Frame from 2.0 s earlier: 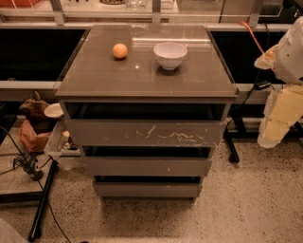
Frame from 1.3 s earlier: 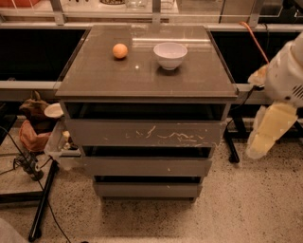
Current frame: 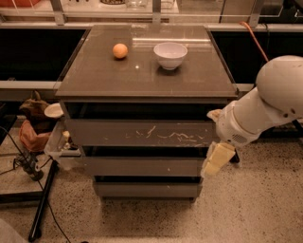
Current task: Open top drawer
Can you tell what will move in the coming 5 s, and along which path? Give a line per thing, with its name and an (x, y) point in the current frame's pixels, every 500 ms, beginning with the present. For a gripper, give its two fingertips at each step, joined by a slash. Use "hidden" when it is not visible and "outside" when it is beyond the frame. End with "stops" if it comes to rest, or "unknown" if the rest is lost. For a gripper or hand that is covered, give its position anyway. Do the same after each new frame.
robot gripper: (208, 114)/(205, 175) (196, 116)/(191, 174) (186, 112)/(178, 166) (182, 111)/(173, 161) (178, 109)/(169, 157) (178, 109)/(170, 157) (177, 110)/(170, 158) (180, 118)/(175, 169) (179, 120)/(175, 171) (176, 121)/(174, 172) (173, 125)/(173, 175)

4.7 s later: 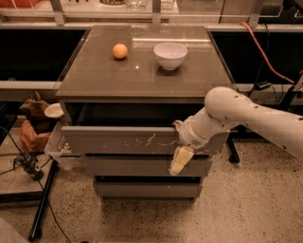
gray scratched drawer: (146, 130) (145, 131) (145, 133) (146, 135) (145, 137) (145, 138) (145, 138) (145, 138) (145, 138) (145, 140) (145, 141)
robot gripper: (174, 123)/(173, 174) (173, 125)/(172, 176) (172, 129)/(172, 180) (174, 133)/(174, 186) (179, 138)/(176, 197) (181, 147)/(178, 209) (182, 144)/(179, 204) (180, 136)/(178, 192) (177, 135)/(175, 186) (176, 139)/(175, 195) (176, 144)/(175, 205)

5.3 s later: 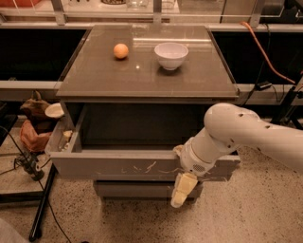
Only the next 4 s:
gray scratched drawer: (145, 143) (145, 147) (144, 148) stops
robot gripper: (174, 149)/(176, 206) (176, 154)/(176, 215) (176, 157)/(176, 222) (175, 157)/(175, 225) (177, 156)/(177, 224) (179, 154)/(178, 222) (180, 148)/(179, 209) (178, 153)/(178, 213) (175, 159)/(177, 223)

